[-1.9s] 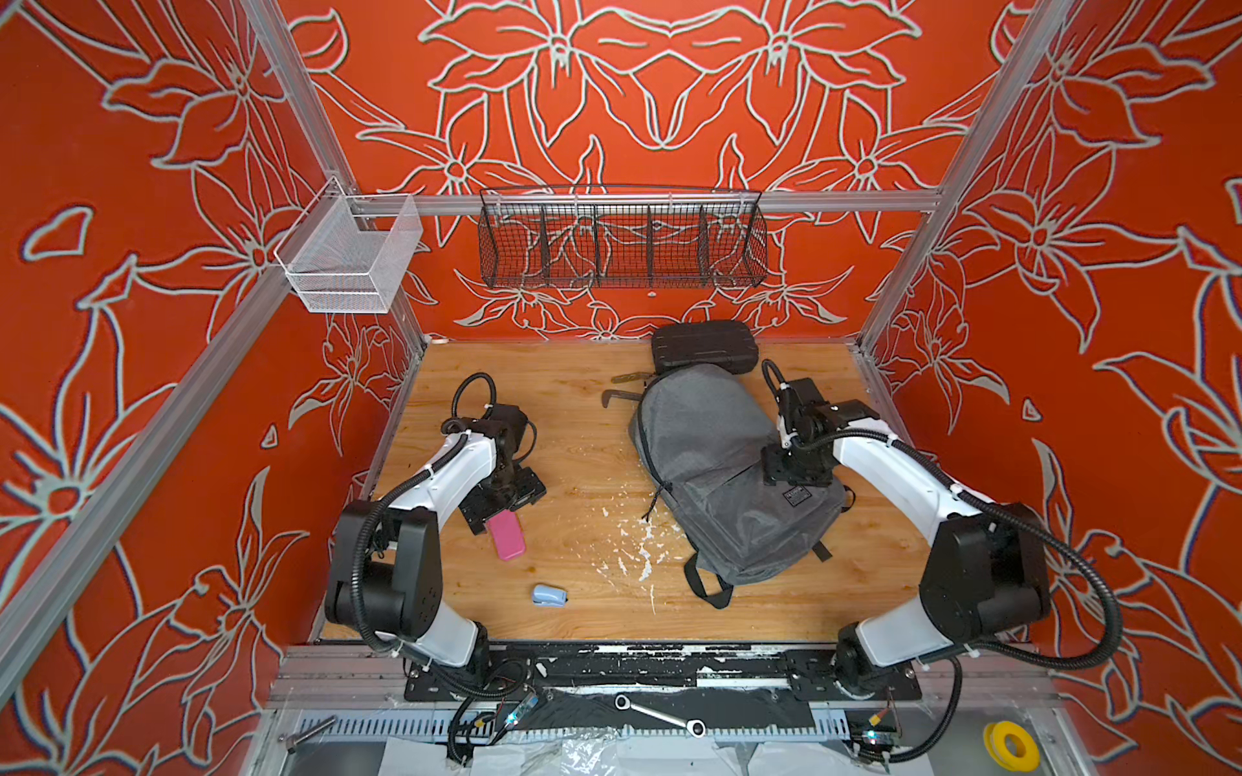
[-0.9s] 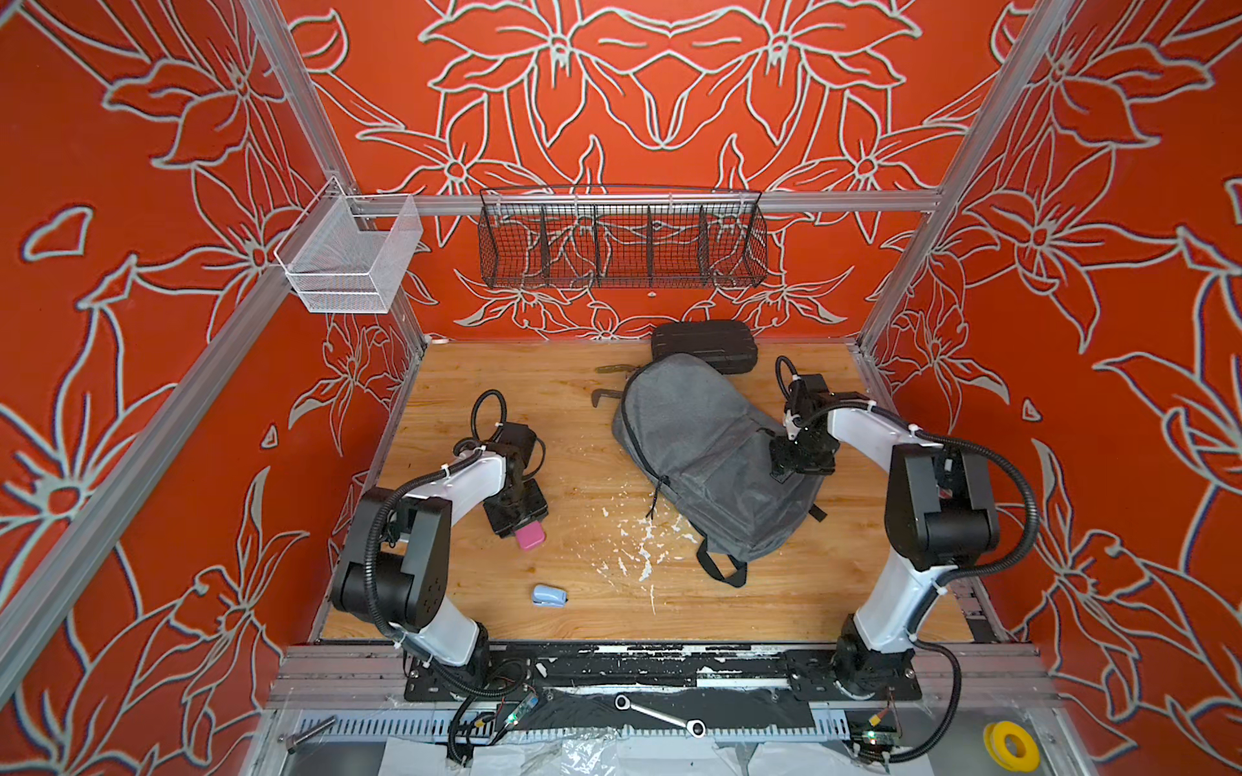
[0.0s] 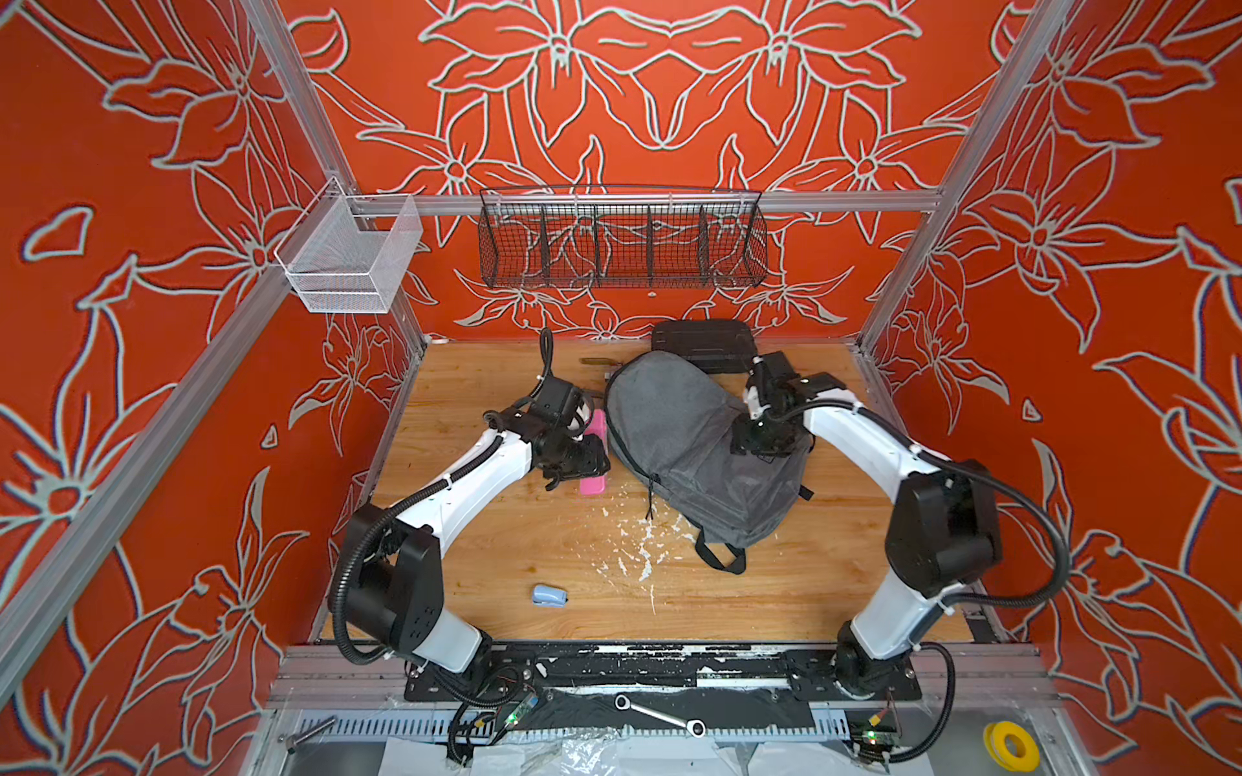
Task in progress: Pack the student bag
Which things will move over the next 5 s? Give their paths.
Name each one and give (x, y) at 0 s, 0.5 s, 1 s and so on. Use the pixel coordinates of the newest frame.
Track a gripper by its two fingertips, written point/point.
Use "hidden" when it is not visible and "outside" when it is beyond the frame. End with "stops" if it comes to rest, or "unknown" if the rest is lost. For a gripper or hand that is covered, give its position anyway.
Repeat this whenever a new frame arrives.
gray backpack: (702, 450) (704, 448) (706, 445) (706, 448) (714, 477) (714, 493) (706, 489) (699, 489) stops
pink pencil case: (594, 454) (611, 445) (628, 437) (637, 433) (660, 448) (695, 485) (693, 481) (685, 479) stops
left gripper: (578, 473)/(607, 468) (596, 465)/(623, 460) (613, 458)/(639, 453) (621, 454)/(646, 450) (644, 464)/(668, 469) (675, 489)/(695, 504) (677, 483)/(695, 501) (687, 491)/(701, 506) (658, 495)/(671, 506) (659, 495)/(674, 506) (665, 491)/(684, 502)
right gripper: (736, 448)/(751, 456) (721, 445)/(735, 452) (707, 442)/(720, 448) (704, 452)/(714, 458) (732, 468)/(739, 473) (739, 471)/(745, 479) (730, 469)/(736, 477) (722, 471)/(728, 479) (714, 473)/(720, 479) stops

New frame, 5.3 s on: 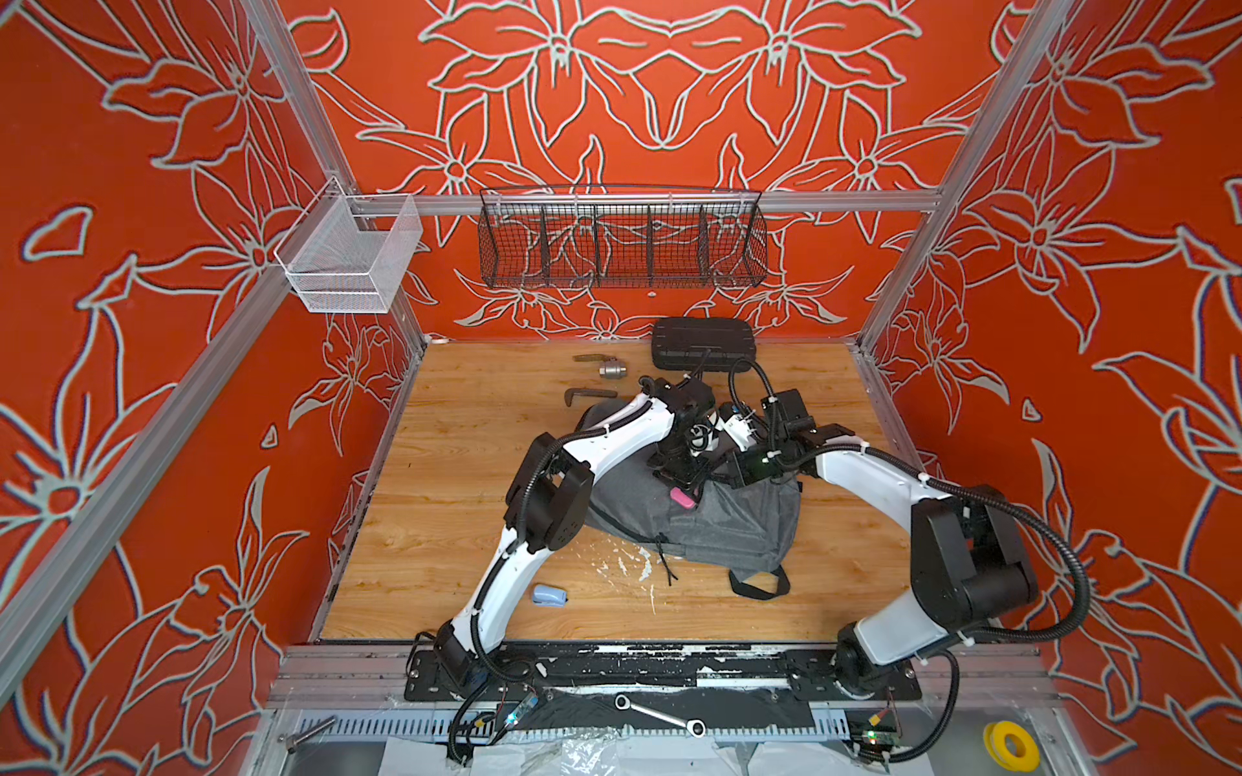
left gripper: (673, 485)/(697, 495) (668, 487)/(695, 489) (666, 486)/(694, 487) (669, 487)/(693, 484) (681, 489)/(698, 481) (685, 478)/(700, 470) (610, 526)/(630, 510) (518, 592)/(547, 566) (531, 595)/(553, 576) (553, 579)/(569, 565) (613, 491)/(630, 476)

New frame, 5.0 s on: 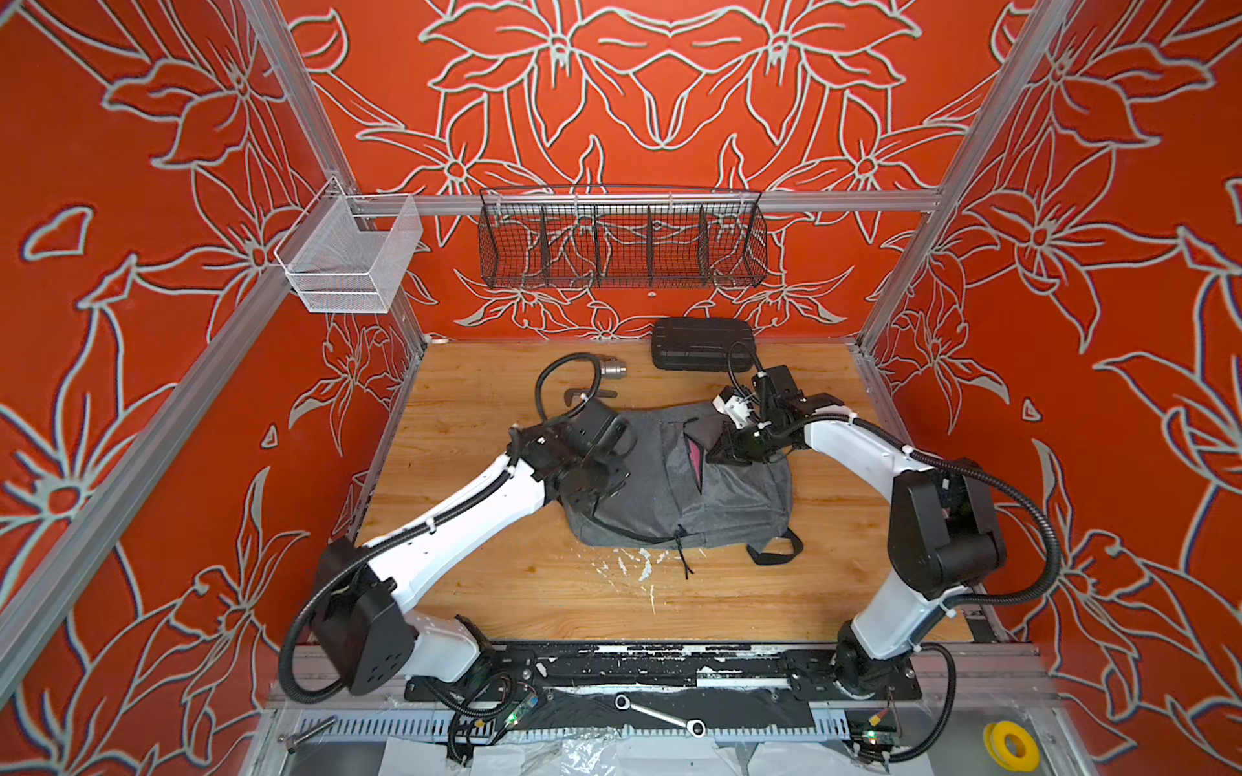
left gripper: (605, 495)/(623, 479) (677, 461)/(692, 453) (677, 476)/(692, 466) (682, 473)/(698, 464) (685, 466)/(702, 458) (681, 462)/(697, 454) (662, 465)/(682, 457) (642, 473)/(670, 464) (622, 479)/(659, 469) (614, 467)/(652, 455) (635, 418)/(672, 405)
right gripper: (706, 454)/(712, 460) (704, 456)/(709, 462) (702, 455)/(708, 460) (707, 452)/(713, 458) (708, 449)/(714, 455) (702, 446)/(708, 452) (697, 450)/(704, 456) (695, 452)/(703, 458) (693, 454)/(702, 460) (691, 429)/(704, 440) (698, 421)/(712, 435)

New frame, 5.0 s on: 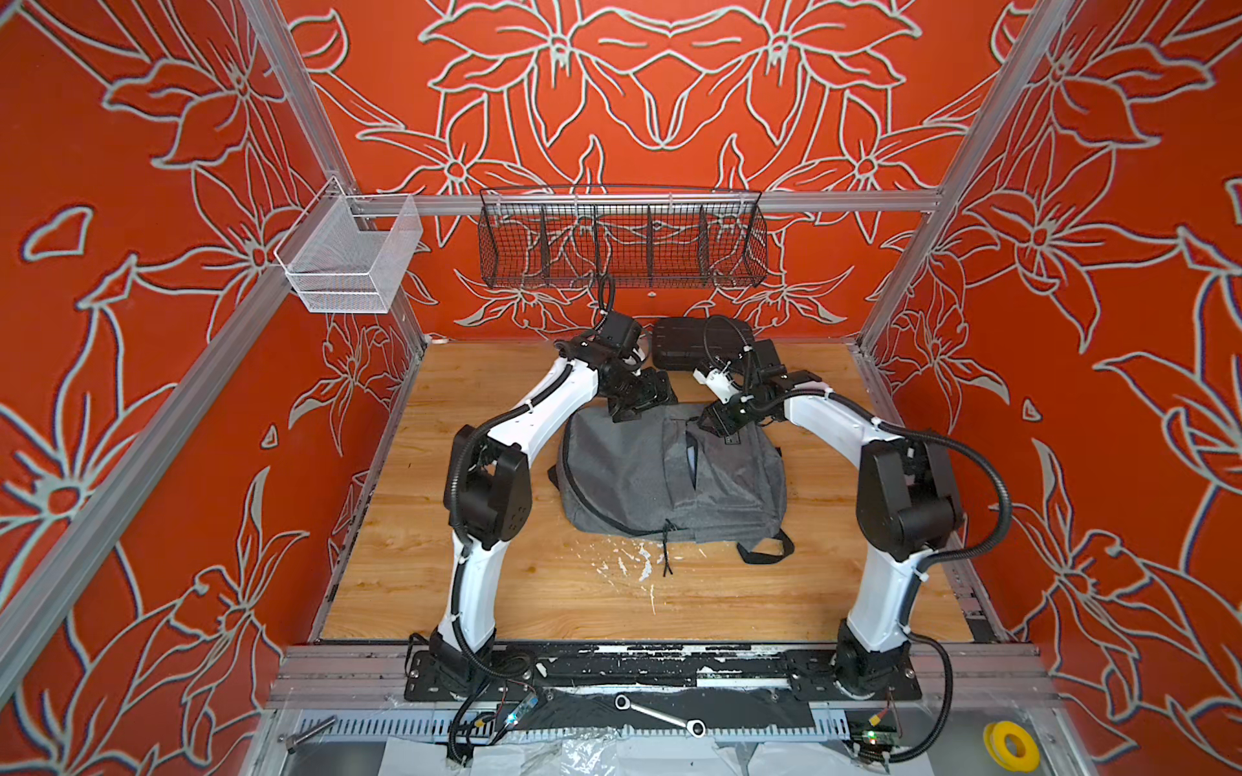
gray backpack: (670, 475) (670, 475) (670, 475) (669, 477) (665, 486) (660, 499) (660, 510) (655, 506) (638, 489) stops
small light blue item: (693, 462) (693, 462) (693, 462) (691, 463) (686, 470) (682, 480) (687, 491) hidden hidden hidden hidden
left gripper: (637, 415)/(673, 402) (637, 423)/(670, 402) (637, 424)/(668, 402) (637, 418)/(666, 401) (639, 414)/(660, 405) (644, 427)/(653, 419) (639, 443)/(647, 437) (621, 442)/(629, 436) (599, 427)/(607, 421) (593, 423)/(601, 417) (588, 405)/(613, 400)
right gripper: (699, 421)/(712, 435) (691, 423)/(702, 431) (690, 423)/(700, 431) (685, 426)/(694, 434) (674, 435)/(684, 443) (666, 443)/(675, 451) (666, 448)/(675, 456) (667, 455)/(676, 463) (673, 484)/(683, 491) (678, 499)/(687, 504) (677, 504)/(689, 510)

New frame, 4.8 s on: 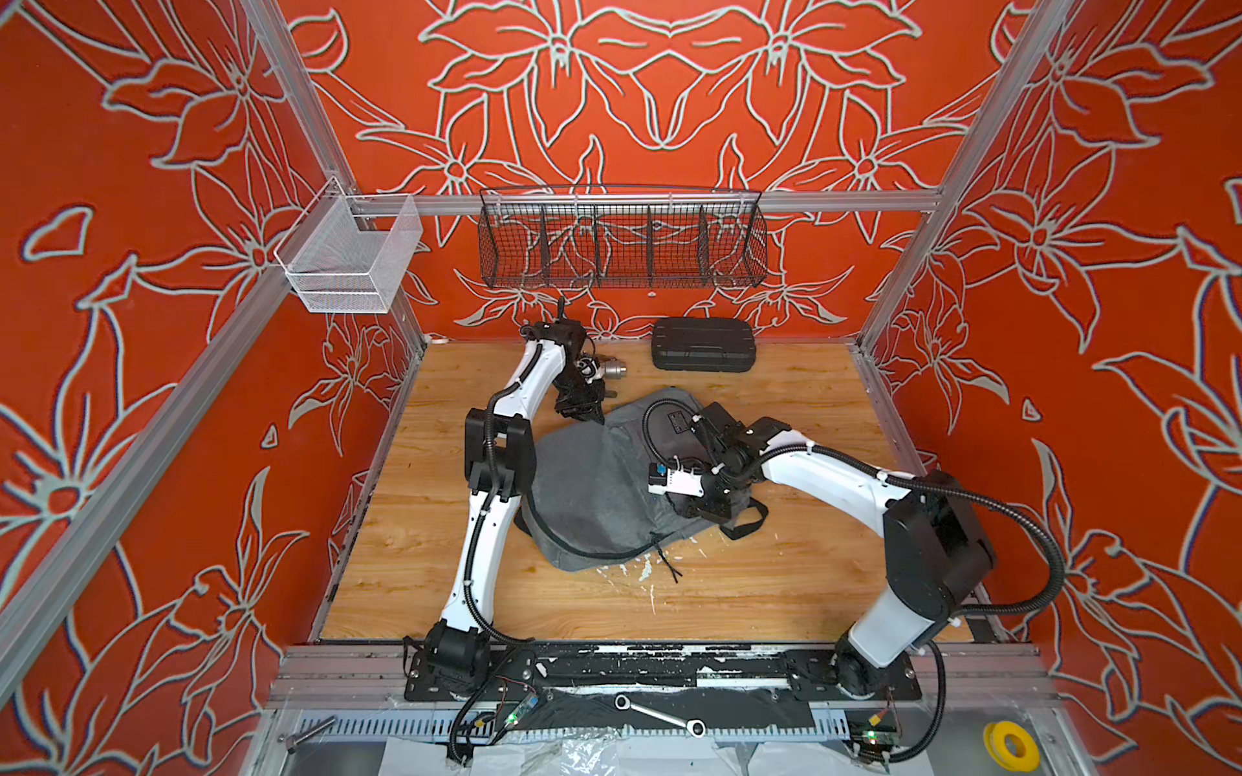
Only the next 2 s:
left gripper: (596, 421)/(603, 415) (558, 433)/(578, 419) (513, 478)/(522, 451) (521, 494)/(525, 468) (524, 491)/(526, 464)
right gripper: (675, 504)/(685, 510) (720, 482)/(728, 495) (786, 450)/(788, 473) (780, 461)/(782, 487) (772, 464)/(774, 493)

